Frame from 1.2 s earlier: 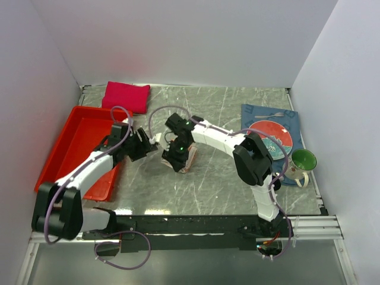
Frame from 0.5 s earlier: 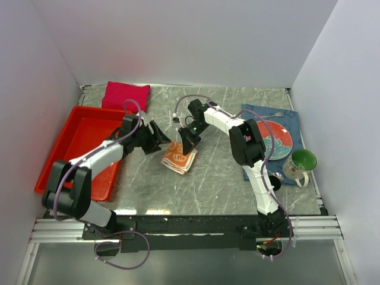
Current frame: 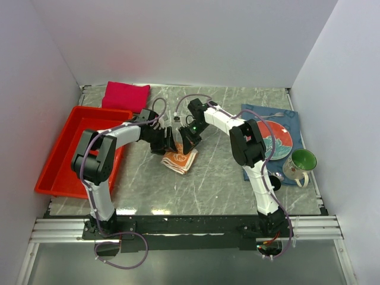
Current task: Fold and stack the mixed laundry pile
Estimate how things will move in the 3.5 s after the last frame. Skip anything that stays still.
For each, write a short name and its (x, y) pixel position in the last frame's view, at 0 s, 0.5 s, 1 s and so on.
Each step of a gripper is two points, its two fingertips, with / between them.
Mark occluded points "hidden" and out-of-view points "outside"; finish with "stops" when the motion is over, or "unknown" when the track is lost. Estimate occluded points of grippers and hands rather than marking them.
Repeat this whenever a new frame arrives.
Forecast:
orange and white patterned towel: (179, 157) (181, 159) (168, 128) (141, 93) (131, 91) (113, 91) stops
robot's left gripper: (167, 155)/(177, 152) (174, 162)/(174, 162) (161, 127)/(161, 127) (136, 92)/(136, 92) (123, 95)/(123, 95) (95, 96)/(105, 88) (83, 95)/(100, 86) (80, 95)/(99, 88)
robot's right gripper: (185, 154)/(185, 154) (185, 154)/(185, 154) (196, 126)/(197, 125) (197, 132)/(199, 131) (198, 137)/(200, 136) (201, 140)/(202, 139) (209, 123)/(215, 116) (241, 89)/(260, 84)

